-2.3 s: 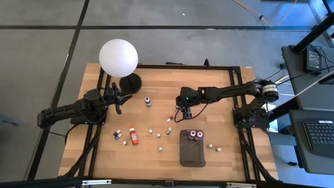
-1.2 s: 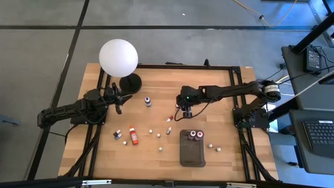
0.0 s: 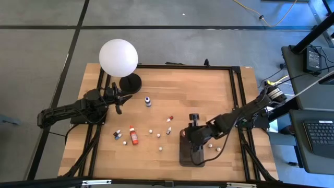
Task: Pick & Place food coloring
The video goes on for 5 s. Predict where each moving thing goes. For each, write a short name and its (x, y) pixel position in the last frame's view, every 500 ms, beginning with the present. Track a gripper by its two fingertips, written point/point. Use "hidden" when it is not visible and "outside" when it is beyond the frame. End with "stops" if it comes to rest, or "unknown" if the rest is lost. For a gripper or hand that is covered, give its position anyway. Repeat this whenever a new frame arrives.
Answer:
robot's right gripper: (185, 136)/(185, 131) (185, 137)/(184, 132) (185, 138)/(184, 131) (185, 133)/(183, 127) (203, 137)/(204, 130) (214, 148)/(215, 142) (211, 147)/(212, 141) (210, 149)/(211, 143) (209, 148)/(210, 142) (209, 148)/(210, 143) (210, 147)/(211, 145)

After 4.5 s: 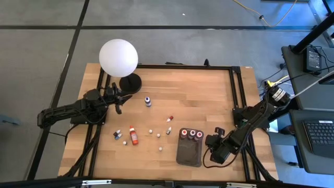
robot's right gripper: (209, 148)/(210, 143) (210, 147)/(211, 145) (198, 148)/(199, 146) (196, 153)/(196, 150) (194, 154)/(195, 152) (195, 155)/(195, 151) (196, 152)/(196, 147) (212, 154)/(214, 150) (220, 151)/(223, 148) (221, 147)/(224, 144) (219, 147)/(223, 143)

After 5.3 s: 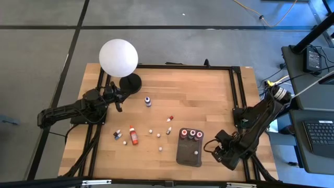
robot's right gripper: (217, 149)/(223, 144) (216, 152)/(221, 146) (217, 151)/(220, 147) (217, 150)/(220, 148) (218, 149)/(220, 147) (219, 148)/(220, 147) (202, 152)/(203, 150) (189, 155)/(189, 153) (189, 156)/(190, 154) (193, 159)/(194, 157) (195, 160)/(195, 158)

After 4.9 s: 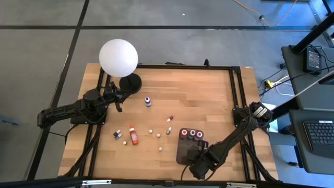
robot's left gripper: (131, 91)/(132, 93) (131, 91)/(132, 93) (131, 90)/(132, 93) (131, 90)/(132, 93) (131, 91)/(132, 93) (131, 90)/(132, 93) (131, 90)/(132, 93) (131, 90)/(132, 93) (131, 90)/(132, 93) (133, 95)/(132, 101) (140, 97)/(141, 104)
robot's right gripper: (195, 160)/(195, 159) (195, 160)/(195, 158) (195, 162)/(195, 157) (195, 162)/(195, 158) (200, 158)/(200, 154) (206, 158)/(206, 153) (212, 150)/(211, 145) (214, 143)/(213, 138) stops

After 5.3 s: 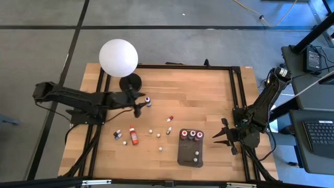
blue food coloring bottle: (148, 102) (148, 102) (148, 102) (148, 102) (154, 103) (168, 105) (183, 109) (193, 113) (194, 117) stops
robot's left gripper: (147, 95)/(149, 102) (148, 91)/(152, 98) (148, 96)/(151, 102) (149, 97)/(152, 102) (150, 98)/(152, 101) (170, 100)/(170, 104) (194, 105)/(194, 109) (197, 111)/(197, 114) (199, 113)/(199, 117) stops

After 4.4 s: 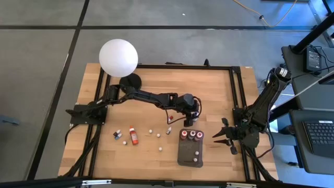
robot's left gripper: (199, 113)/(199, 117) (199, 113)/(199, 118) (197, 110)/(197, 118) (188, 103)/(187, 112) (167, 111)/(165, 120) (162, 111)/(160, 120) stops
robot's right gripper: (214, 142)/(213, 137) (214, 142)/(213, 137) (214, 142)/(212, 137) (213, 143)/(212, 139) (212, 144)/(211, 140) (202, 122)/(203, 118) (196, 117)/(198, 114) (193, 118)/(195, 115) (192, 115)/(195, 108) stops

